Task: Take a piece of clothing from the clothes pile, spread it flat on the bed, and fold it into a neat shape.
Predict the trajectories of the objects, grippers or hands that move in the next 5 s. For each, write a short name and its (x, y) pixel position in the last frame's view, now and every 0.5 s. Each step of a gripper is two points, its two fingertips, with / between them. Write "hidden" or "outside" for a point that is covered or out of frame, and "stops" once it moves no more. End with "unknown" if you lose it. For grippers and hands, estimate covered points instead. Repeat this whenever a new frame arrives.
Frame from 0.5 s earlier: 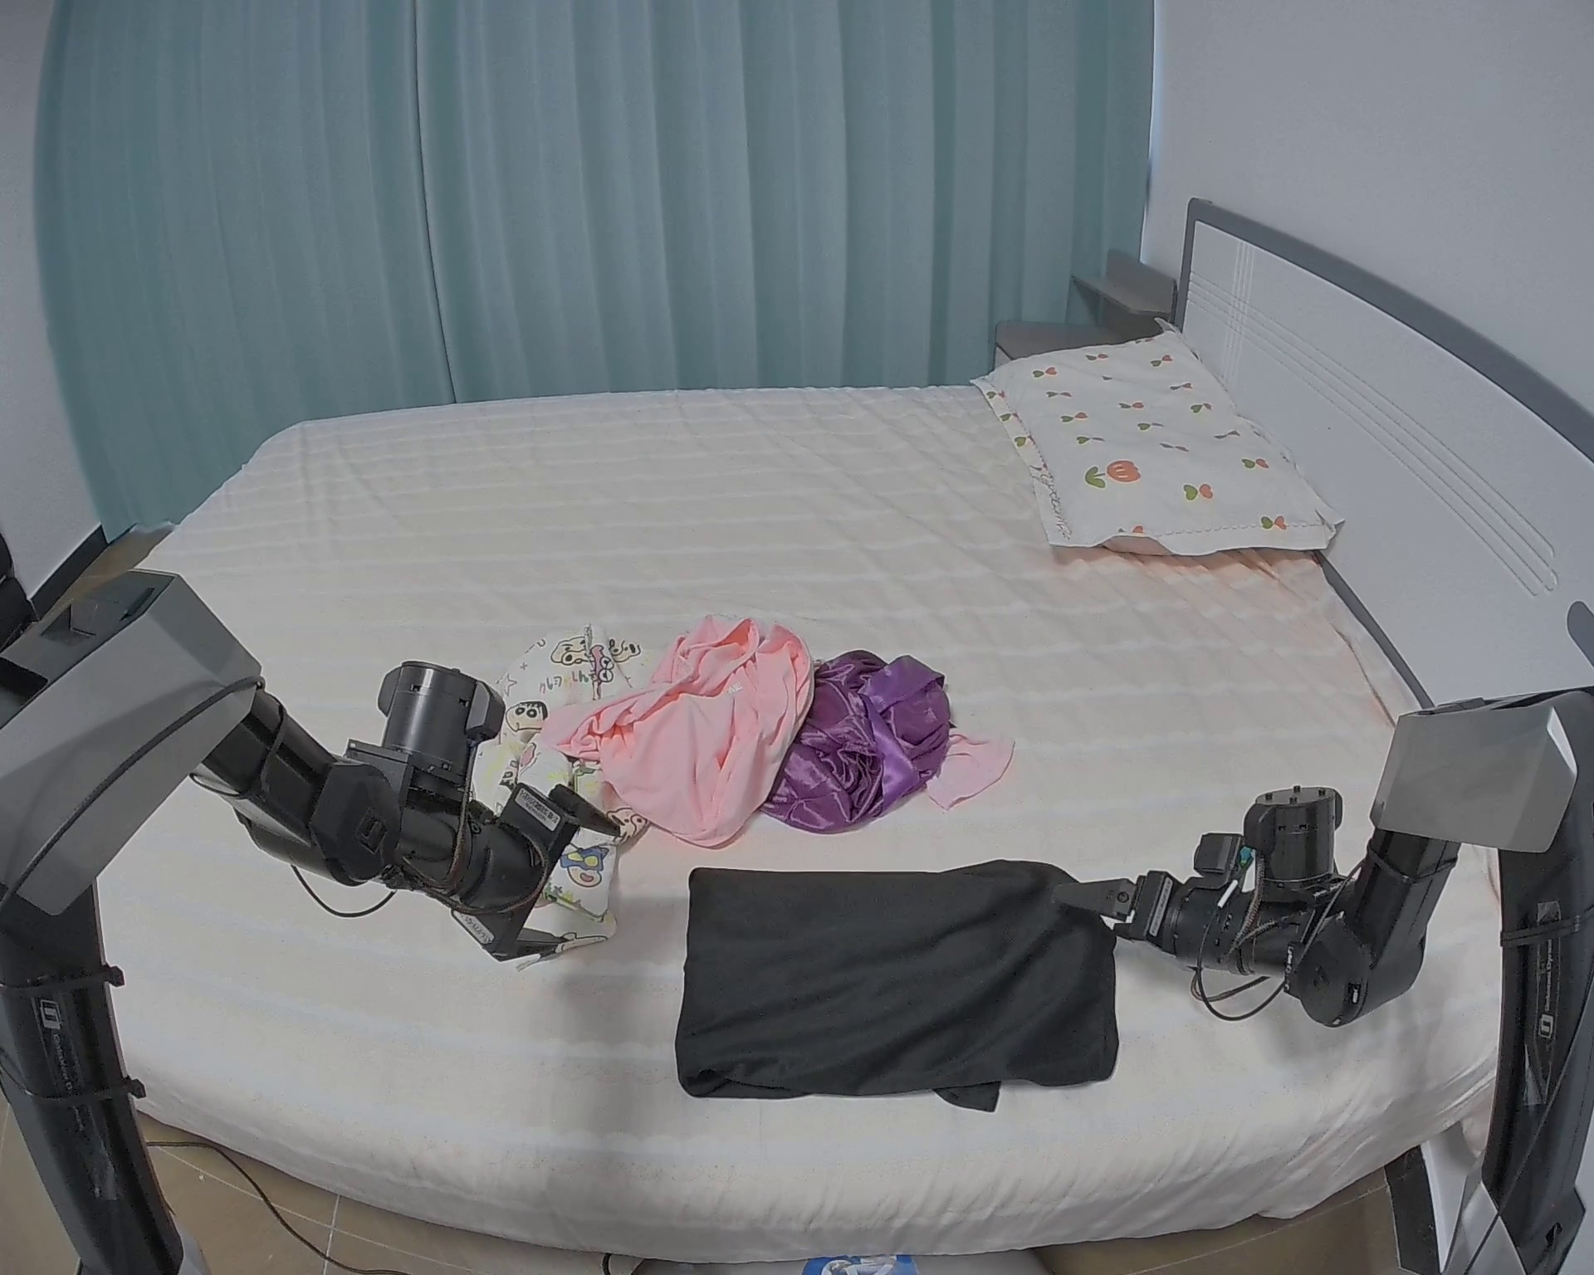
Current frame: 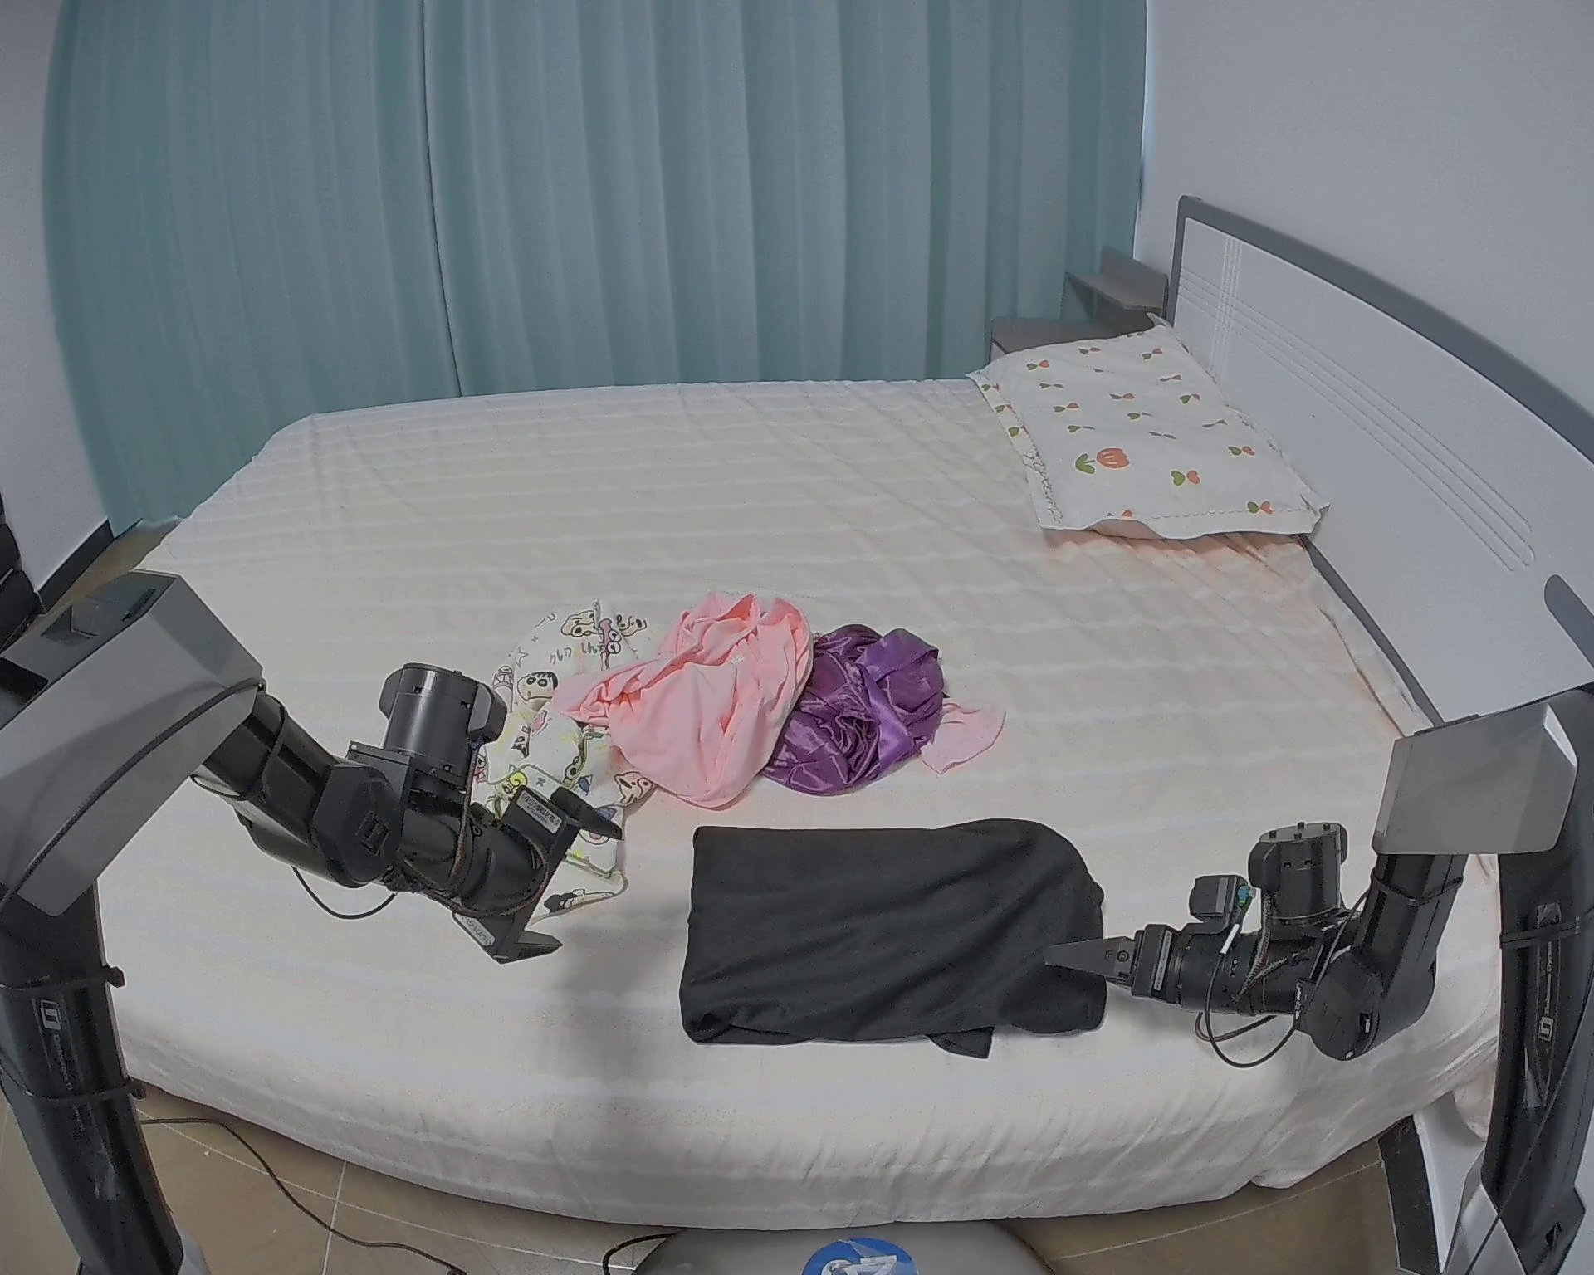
robot's left gripper: (560, 939)/(619, 835) (561, 939)/(619, 835) (561, 939)/(619, 835) (561, 939)/(619, 835) (561, 938)/(619, 834) (561, 938)/(619, 834) (561, 939)/(620, 835) (561, 939)/(620, 835) (555, 932)/(612, 826) (442, 799)/(506, 677) (155, 727)/(229, 624)
robot's right gripper: (1051, 948)/(1109, 968) (1087, 983)/(1090, 983) (1110, 1003)/(1114, 1003) (1110, 1018)/(1142, 1010) (1061, 856)/(1119, 885) (1007, 836)/(1060, 865) (1039, 841)/(1042, 844) (1040, 828)/(1064, 843) (1097, 726)/(1151, 774) (1199, 617)/(1251, 678) (1311, 665)/(1362, 706)

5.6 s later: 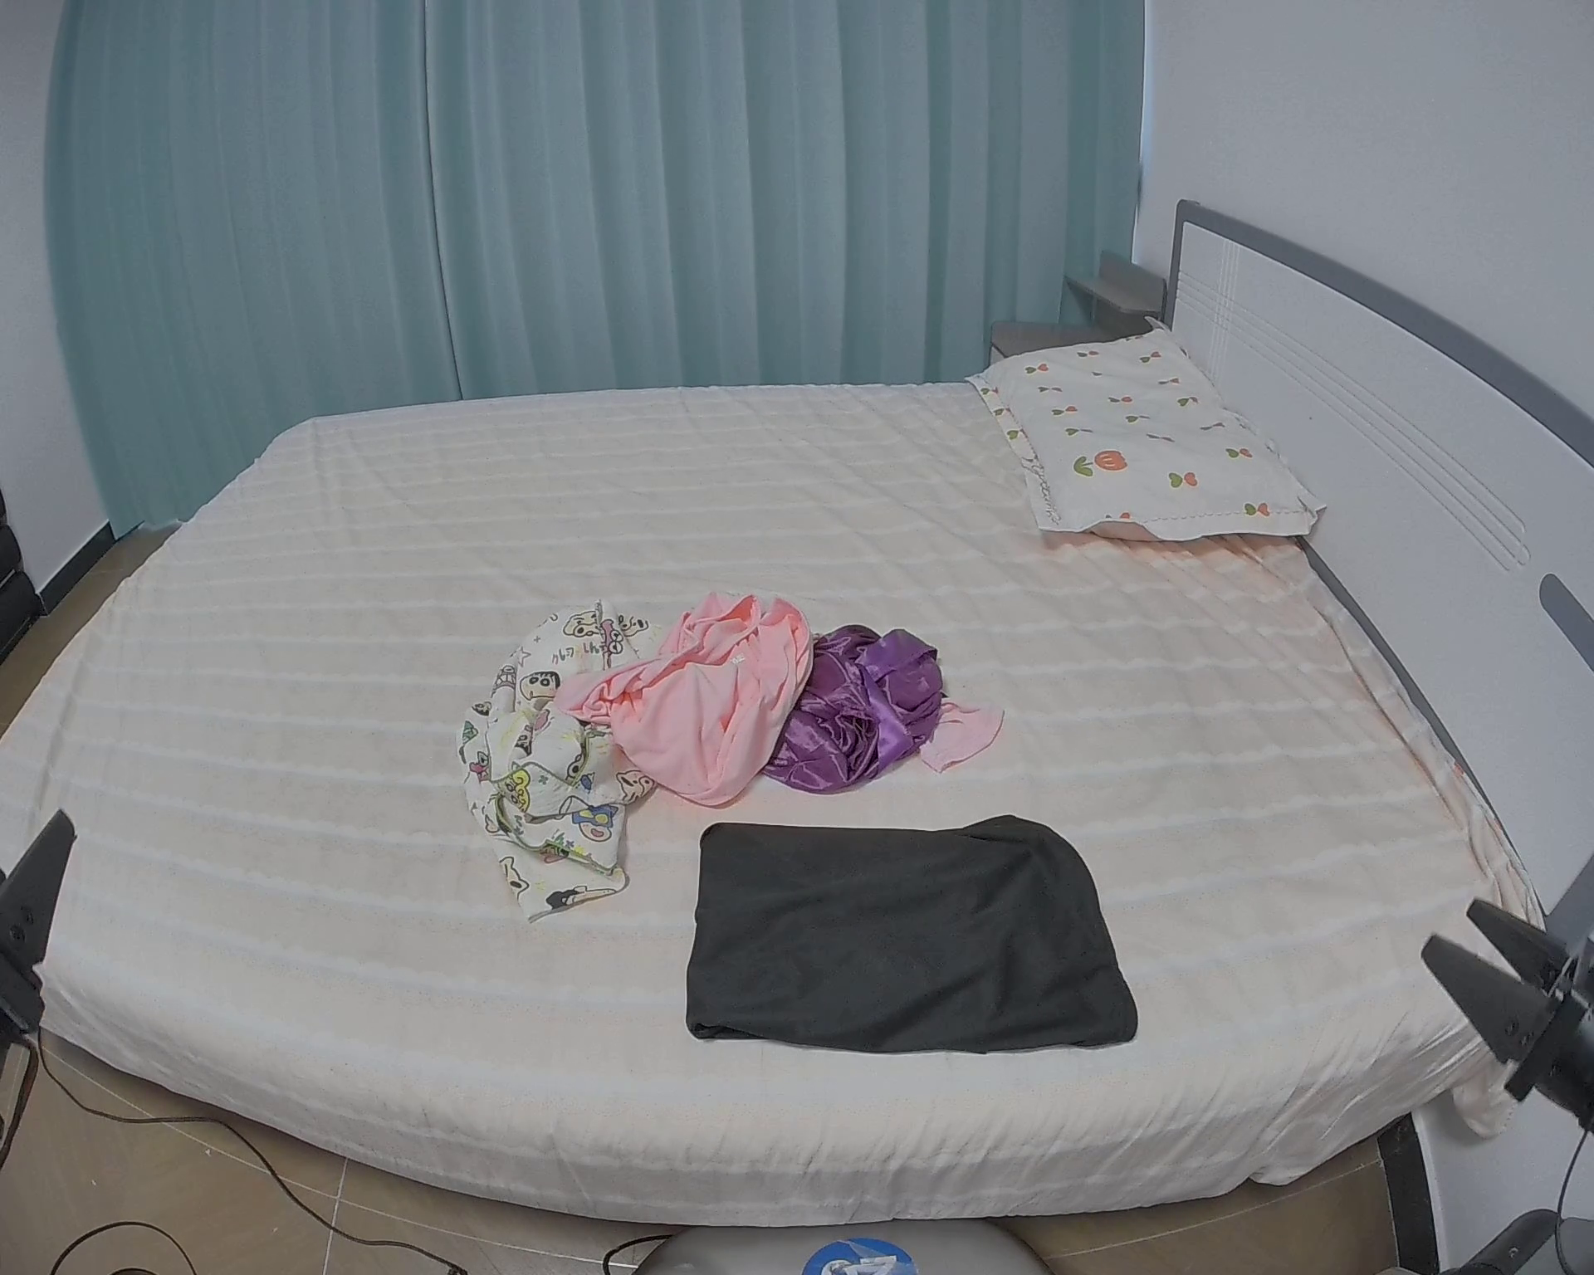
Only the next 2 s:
robot's left gripper: outside/(60, 839) outside/(49, 1010) (74, 1059)/(188, 1122) stops
robot's right gripper: (1436, 966)/(1478, 929) (1446, 1113)/(1530, 1025) (1482, 1092)/(1569, 1022) (1486, 1087)/(1577, 1014) (1493, 1079)/(1578, 1017)

